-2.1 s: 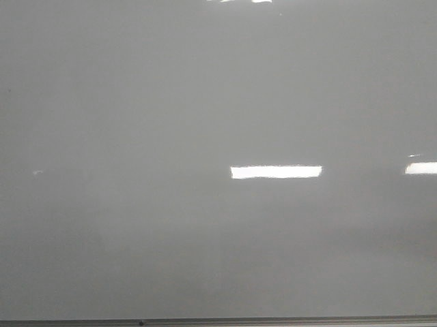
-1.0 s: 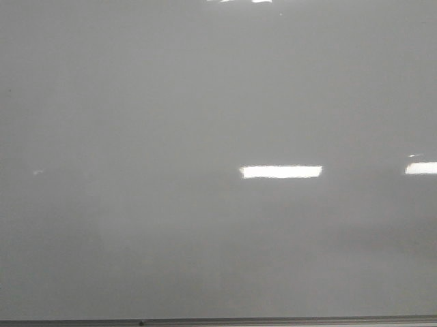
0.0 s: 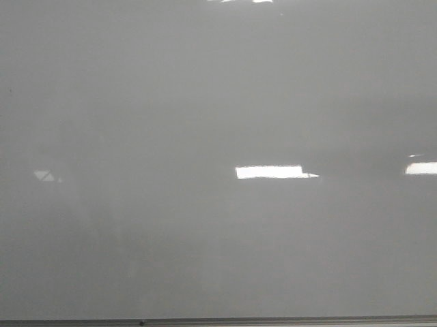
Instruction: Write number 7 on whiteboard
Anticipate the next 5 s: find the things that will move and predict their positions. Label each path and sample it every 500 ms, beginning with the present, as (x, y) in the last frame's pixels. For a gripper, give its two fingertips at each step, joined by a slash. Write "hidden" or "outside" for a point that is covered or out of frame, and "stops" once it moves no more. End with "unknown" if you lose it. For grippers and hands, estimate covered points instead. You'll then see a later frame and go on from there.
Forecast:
black and white marker: hidden hidden hidden hidden hidden hidden hidden (71, 31) (131, 4) (132, 5) (132, 9)
left gripper: outside outside outside outside outside outside outside (82, 66)/(94, 46) (151, 38)/(166, 12) (153, 40)/(169, 14) (157, 47)/(174, 17)

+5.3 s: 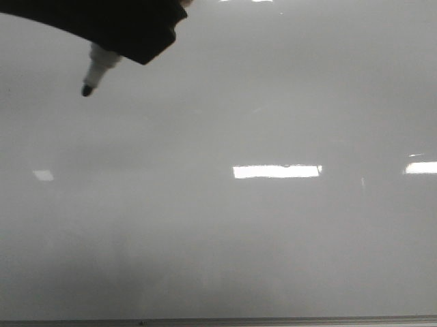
black and white marker: (132, 12) (127, 4) (127, 3) (129, 8) (146, 38) (170, 69) (193, 100) (190, 58) (139, 14) (72, 5) (10, 2)
left gripper: (159, 51)/(177, 19) (85, 12)/(48, 12) outside outside outside outside outside outside outside outside outside
right gripper: outside outside outside outside (147, 19)/(159, 25) (167, 44)/(179, 51) (187, 70)/(200, 77) outside outside outside outside

